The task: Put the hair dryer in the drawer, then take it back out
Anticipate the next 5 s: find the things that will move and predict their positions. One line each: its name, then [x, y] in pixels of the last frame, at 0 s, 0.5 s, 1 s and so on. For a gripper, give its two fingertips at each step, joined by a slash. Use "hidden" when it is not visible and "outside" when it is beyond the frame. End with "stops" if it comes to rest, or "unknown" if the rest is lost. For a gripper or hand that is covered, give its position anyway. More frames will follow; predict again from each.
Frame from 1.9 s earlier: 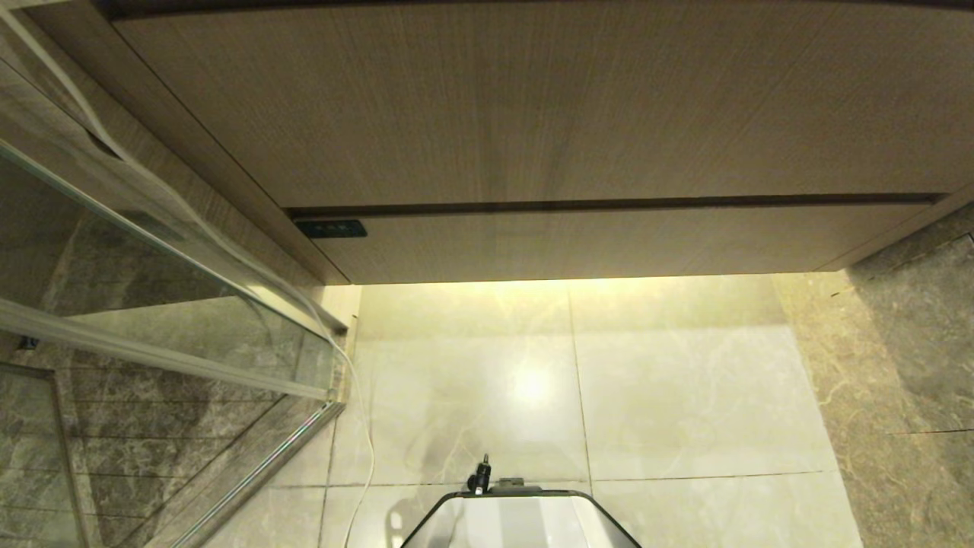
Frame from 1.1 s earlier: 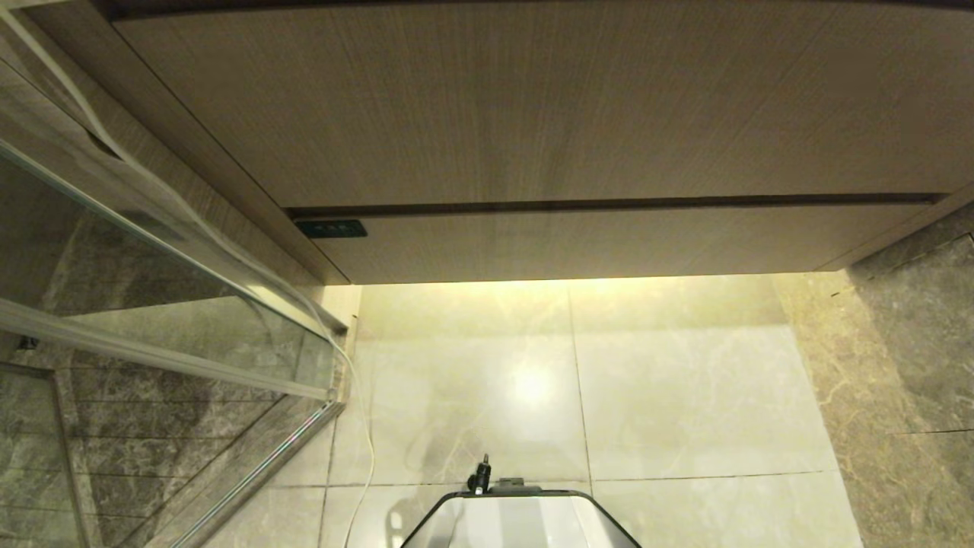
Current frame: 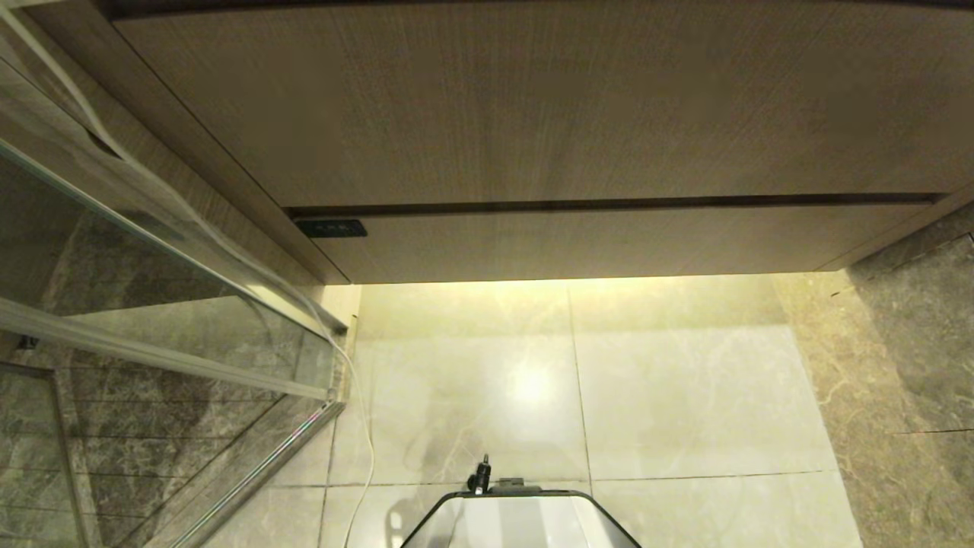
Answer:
robot's right gripper: outside outside [889, 384]/[891, 373] [749, 312]/[799, 262] [678, 315]/[722, 230] [670, 313]/[702, 225] [641, 305]/[667, 222] [655, 308]/[673, 229] [653, 319]/[664, 243] [642, 308]/[649, 233] [631, 291]/[641, 219]

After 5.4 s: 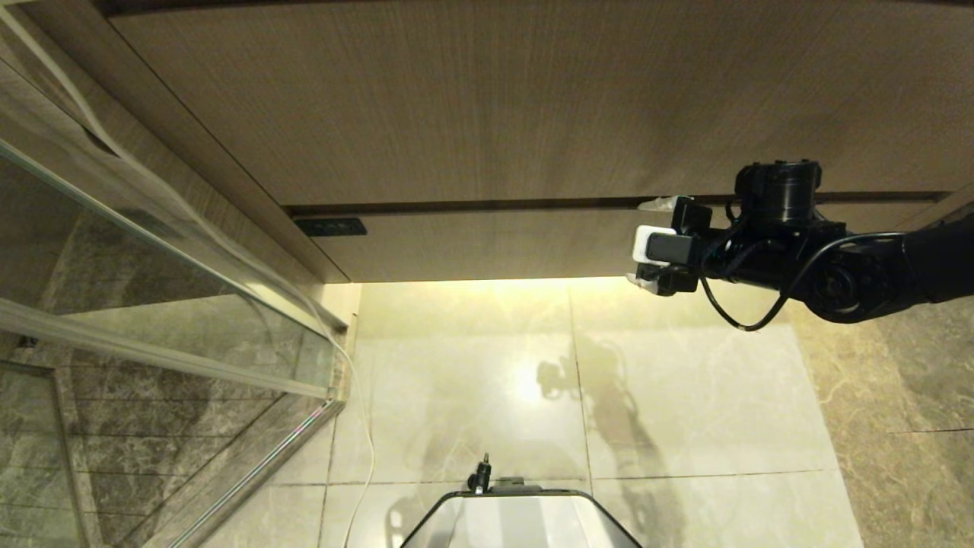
robot's right gripper: [626, 282]/[637, 213] [623, 276]/[636, 209] [619, 281]/[632, 216] [618, 271]/[636, 206] [611, 259]/[632, 197] [609, 267]/[629, 207] [613, 283]/[632, 223] [620, 298]/[640, 236] [630, 303]/[650, 238] [619, 277]/[644, 213] [608, 263]/[635, 201]

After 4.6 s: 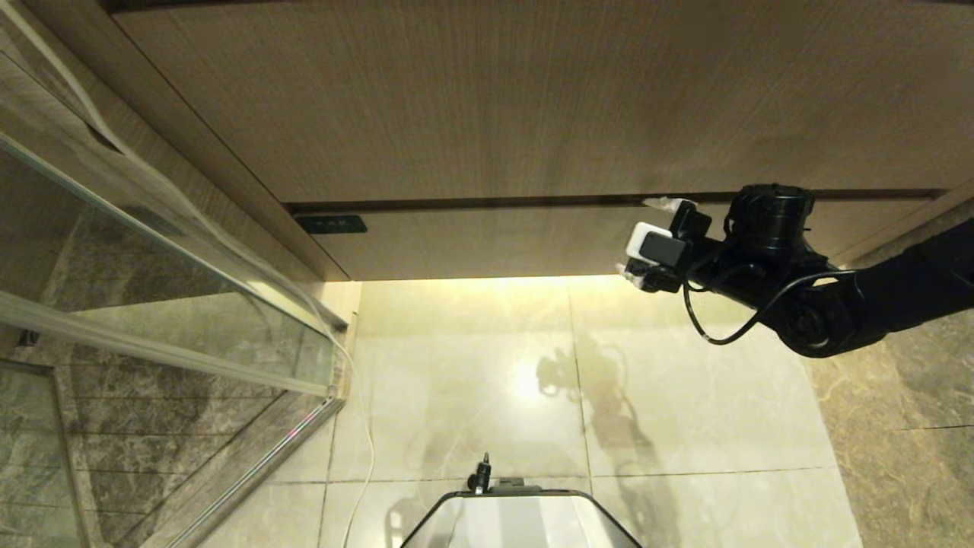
robot's right gripper: [616, 272]/[643, 207] [606, 263]/[634, 202] [602, 267]/[629, 207] [595, 269]/[621, 210] [596, 285]/[618, 226] [603, 310]/[620, 250] [614, 316]/[629, 251] [623, 304]/[632, 236] [617, 283]/[628, 217] [615, 272]/[628, 208] [617, 266]/[633, 202]

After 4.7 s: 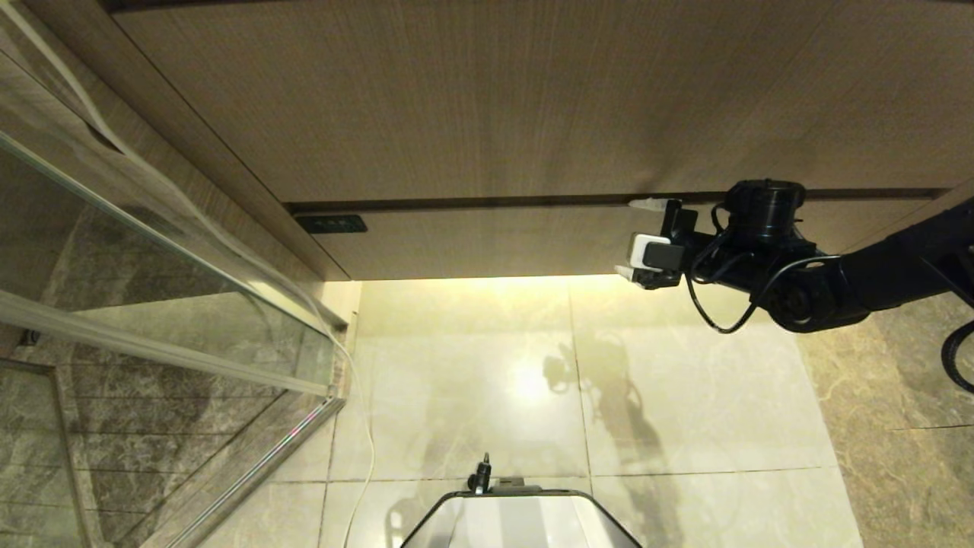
robot's right gripper: [614, 272]/[629, 207] [617, 265]/[633, 202] [615, 265]/[631, 202] [612, 262]/[629, 200] [610, 270]/[628, 209] [614, 280]/[632, 219] [618, 290]/[636, 228] [621, 297]/[638, 235] [624, 307]/[640, 244] [623, 286]/[642, 222] [618, 261]/[642, 197]

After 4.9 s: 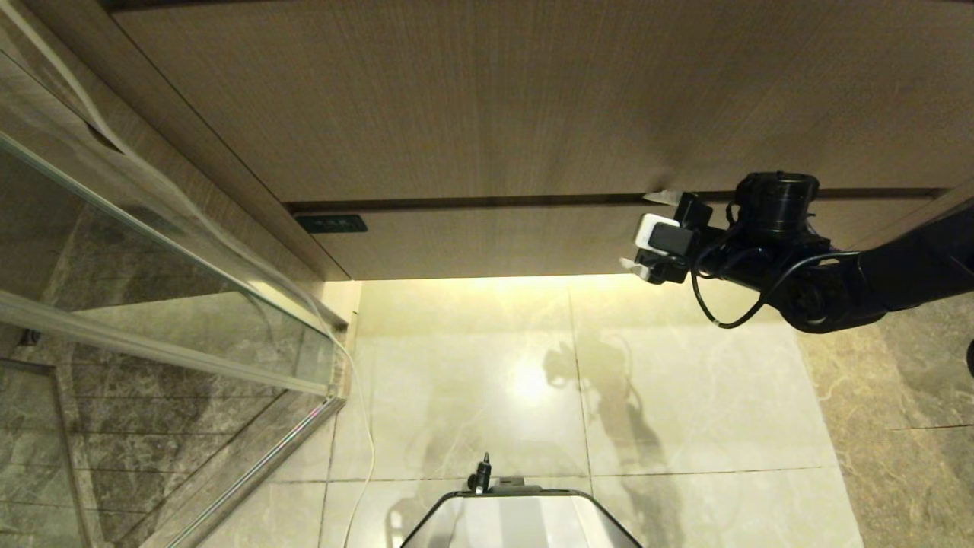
wooden drawer: [601, 242] [601, 242] [601, 242] [601, 243] [601, 250] [601, 259] [601, 270] [601, 275] [602, 288] [603, 303] [606, 324]
robot's right gripper: [620, 264]/[643, 199] [612, 256]/[636, 193] [609, 268]/[631, 208] [610, 291]/[627, 231] [616, 304]/[630, 243] [623, 319]/[636, 258] [625, 313]/[638, 251] [638, 336]/[647, 271] [666, 354]/[677, 282] [721, 379]/[736, 296] [768, 320]/[798, 273]

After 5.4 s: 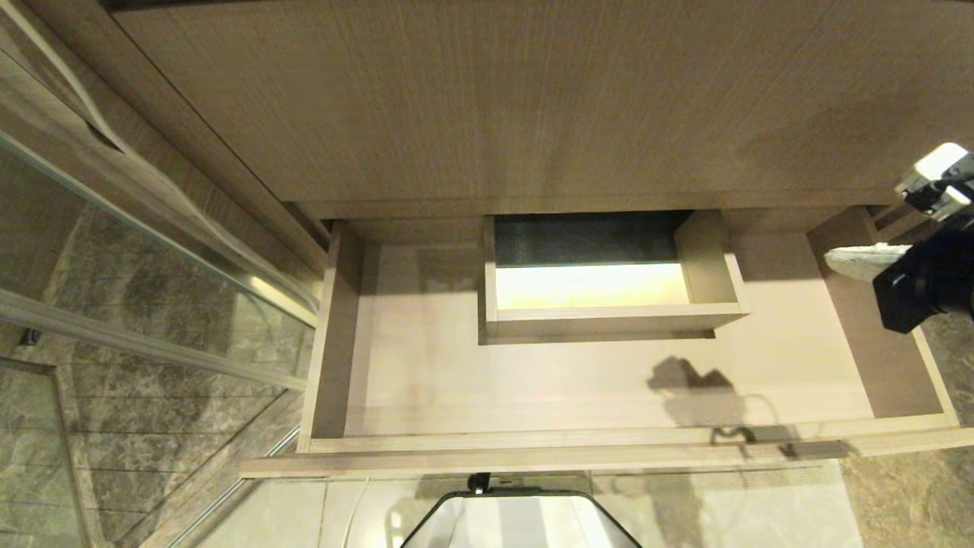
robot's right gripper: [827, 267]/[829, 265] [898, 258]/[900, 257] [972, 292]/outside outside outside outside outside outside outside stops

